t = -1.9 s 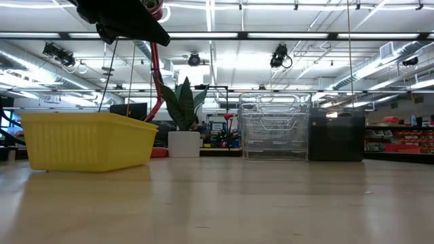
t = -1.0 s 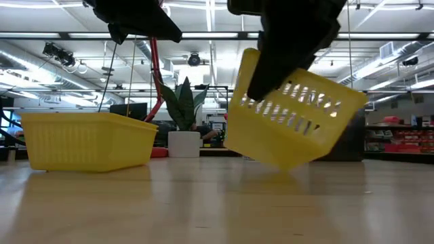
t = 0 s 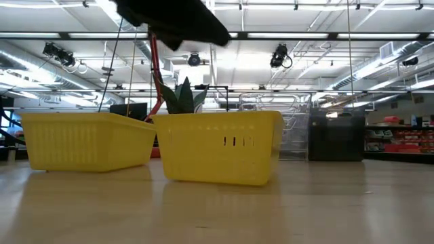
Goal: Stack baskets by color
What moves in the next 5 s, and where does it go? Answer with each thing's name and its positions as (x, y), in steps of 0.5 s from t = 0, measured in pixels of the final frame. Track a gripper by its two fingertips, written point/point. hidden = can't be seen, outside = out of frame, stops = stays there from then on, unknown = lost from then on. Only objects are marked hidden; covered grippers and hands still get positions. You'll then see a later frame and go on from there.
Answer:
yellow plastic basket: (89, 142) (89, 142) (89, 142) (89, 142) (89, 142) (97, 140) (117, 137) (179, 133) (205, 135) (212, 136) (213, 144)
yellow plastic basket: (218, 147) (209, 140) (160, 102) (97, 70) (96, 112) (97, 135) (117, 132) (179, 129) (204, 132) (212, 133) (213, 141)
robot's left gripper: (218, 35)/(217, 34) (224, 140)/(209, 148) (175, 81)/(174, 81) (71, 66)/(70, 66) (92, 94)/(85, 95) (95, 74)/(65, 70) (63, 137)/(47, 140) (172, 130)/(171, 130) (204, 132)/(204, 132) (213, 133)/(213, 134) (214, 133)/(214, 135)
robot's right gripper: outside/(415, 28) outside outside outside outside outside outside outside outside/(376, 7) (370, 7)/(362, 14) (371, 7)/(362, 14)

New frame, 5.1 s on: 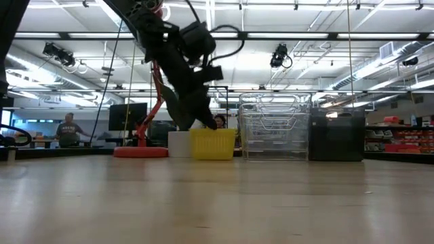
robot's left gripper: (215, 129)/(215, 132) (210, 99)/(210, 100) (211, 130)/(211, 131) (219, 111)/(219, 111) (199, 76)/(199, 76) (181, 84)/(181, 84) (132, 65)/(132, 65) (120, 64)/(120, 64) (114, 57)/(114, 57) (119, 68)/(118, 68) (119, 61)/(119, 60)
robot's right gripper: (371, 7)/(362, 14) (379, 7)/(368, 17) (381, 3)/(370, 12) (415, 19)/(403, 23) (358, 96)/(358, 97) (345, 71)/(345, 71) (345, 56)/(345, 56) (347, 55)/(347, 55) (343, 58)/(343, 58) (340, 62)/(340, 62) (341, 62)/(340, 63)

